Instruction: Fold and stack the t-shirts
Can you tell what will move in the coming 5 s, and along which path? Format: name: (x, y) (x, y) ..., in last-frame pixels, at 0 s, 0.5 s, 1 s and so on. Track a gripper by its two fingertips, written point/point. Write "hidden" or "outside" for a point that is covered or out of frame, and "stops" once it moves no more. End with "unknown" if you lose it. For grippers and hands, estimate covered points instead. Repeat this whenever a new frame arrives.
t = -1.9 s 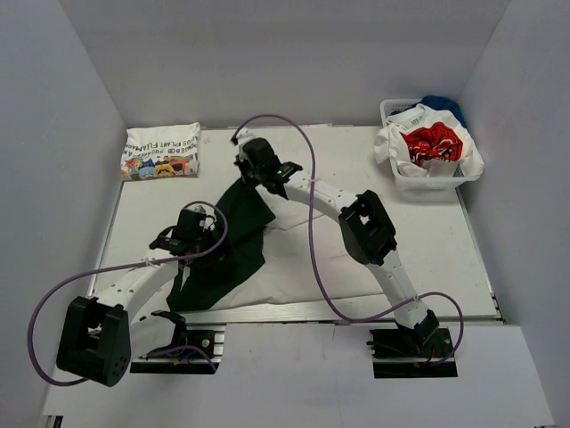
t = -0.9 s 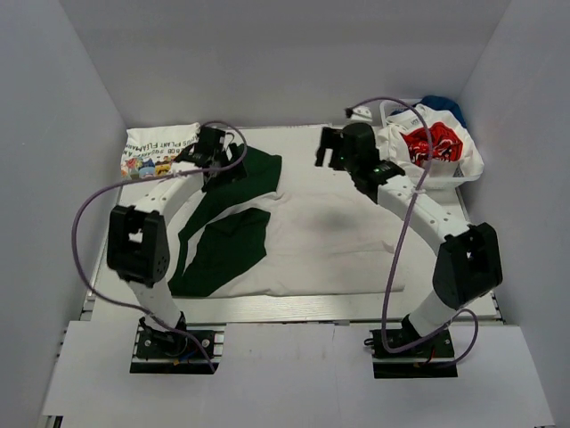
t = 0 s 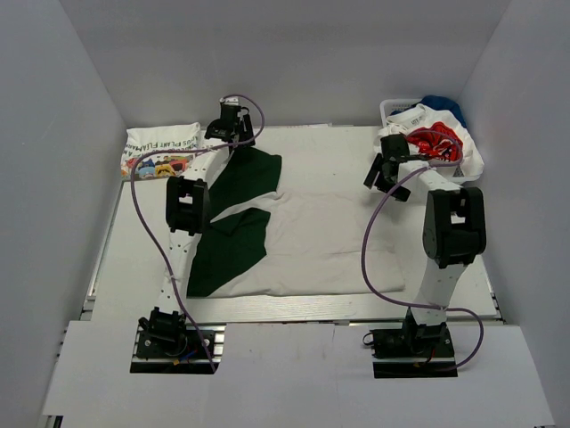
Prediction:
white and green Charlie Brown t-shirt: (278, 235) (278, 235) (278, 235) (280, 239) (283, 248) (285, 255) (285, 256) (289, 259) (290, 259) (290, 257) (290, 252)
robot's left gripper: (231, 144)/(250, 141) (243, 146)/(243, 146) (241, 153)/(241, 153) (230, 157)/(230, 157) (215, 202)/(215, 202) (200, 257)/(200, 257) (186, 260)/(209, 240) (234, 245)/(259, 237) (245, 284)/(272, 280) (244, 253)/(272, 248) (240, 250)/(264, 241)
robot's right gripper: (373, 188)/(396, 198) (372, 187)/(392, 198) (374, 193)/(374, 193) (372, 187)/(372, 187) (382, 195)/(382, 195) (395, 224)/(395, 224) (385, 216)/(409, 229) (347, 218)/(372, 225) (348, 218)/(372, 225) (351, 221)/(375, 228) (350, 222)/(375, 230)

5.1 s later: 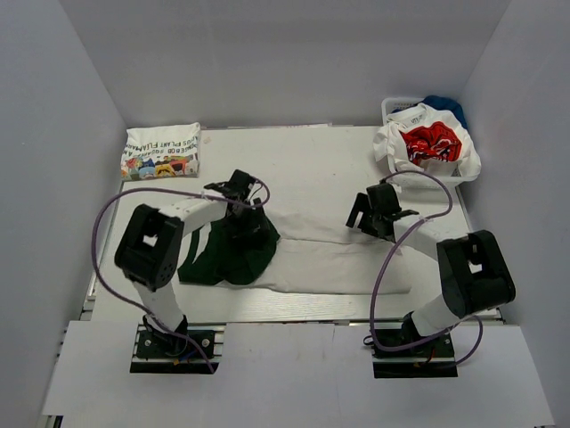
white and green Charlie Brown t-shirt: (290, 251) (295, 213) (296, 209) (297, 209) (297, 209) (297, 208) (297, 189) (297, 177) stops
robot's left gripper: (242, 245)/(266, 236) (291, 154)/(310, 146) (296, 151)/(314, 143) (256, 163)/(282, 158) (242, 297)/(265, 291) (268, 288)/(268, 288) (280, 223)/(280, 223) (273, 181)/(273, 181) (252, 170)/(274, 162) (252, 212)/(273, 205) (263, 211)/(264, 210)
robot's right gripper: (350, 223)/(374, 232) (303, 277)/(327, 274) (300, 284)/(325, 277) (308, 267)/(335, 263) (322, 298)/(346, 294) (327, 287)/(327, 287) (326, 233)/(326, 233) (324, 185)/(324, 185) (309, 169)/(333, 173) (318, 210)/(342, 214) (288, 199)/(310, 198)

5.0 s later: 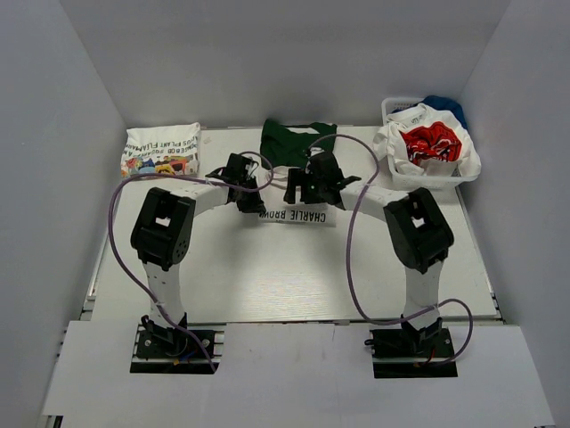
white and green Charlie Brown t-shirt: (297, 174) (295, 173) (294, 176) (294, 176) (293, 188) (297, 209) (297, 205) (294, 197) (290, 192) (289, 192) (286, 188)
robot's left gripper: (263, 211)/(264, 210) (264, 211)/(264, 211) (260, 216)/(264, 215) (258, 221)/(266, 219) (265, 233)/(265, 233) (264, 230)/(264, 230) (266, 176)/(266, 176) (258, 167)/(258, 167) (242, 167)/(264, 156) (246, 179)/(268, 170) (249, 182)/(265, 174)
robot's right gripper: (285, 198)/(307, 197) (277, 135)/(300, 137) (320, 202)/(343, 207) (320, 220)/(331, 222) (329, 230)/(329, 230) (338, 227)/(338, 227) (334, 189)/(334, 189) (322, 176)/(322, 176) (318, 158)/(337, 166) (308, 192)/(329, 195) (308, 183)/(308, 183)

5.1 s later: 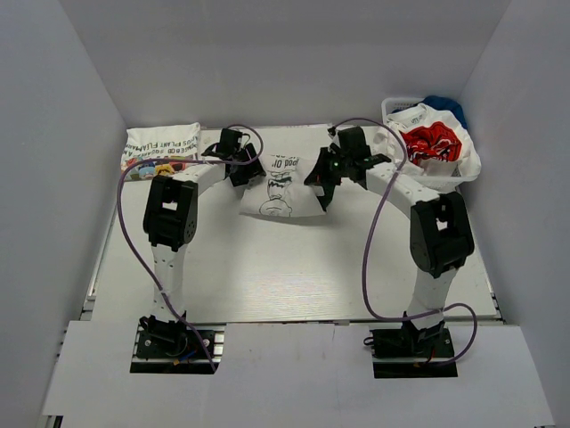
white and green Charlie Brown t-shirt: (285, 187) (292, 195) (300, 198) (304, 197) (301, 195) (277, 185) (237, 164) (205, 140) (181, 136) (173, 139) (169, 143)
robot's left gripper: (249, 182)/(265, 174) (248, 182)/(263, 174) (243, 193)/(264, 184) (258, 204)/(282, 200) (278, 198)/(278, 198) (254, 181)/(254, 181) (199, 148)/(199, 149) (180, 110)/(180, 111) (156, 113)/(157, 113) (128, 148)/(153, 150) (136, 109)/(164, 106)
robot's right gripper: (307, 182)/(307, 182) (323, 207)/(323, 207) (320, 196)/(338, 205) (338, 179)/(361, 187) (346, 185)/(369, 194) (353, 185)/(378, 193) (354, 189)/(378, 196) (351, 190)/(376, 197) (350, 189)/(375, 196) (340, 185)/(364, 190) (327, 186)/(352, 189)

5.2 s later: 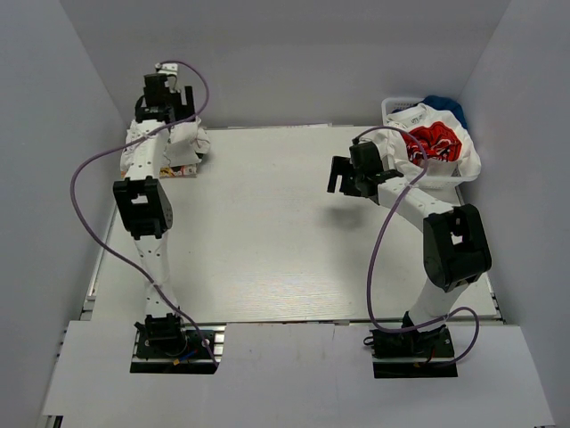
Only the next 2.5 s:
robot's left gripper: (164, 114)/(190, 113) (177, 141)/(201, 142) (178, 139)/(179, 139) (177, 144)/(178, 145) (185, 144)/(207, 150) (182, 125)/(210, 124)
robot's right gripper: (330, 187)/(355, 190) (334, 195)/(359, 198) (334, 197)/(358, 200) stops

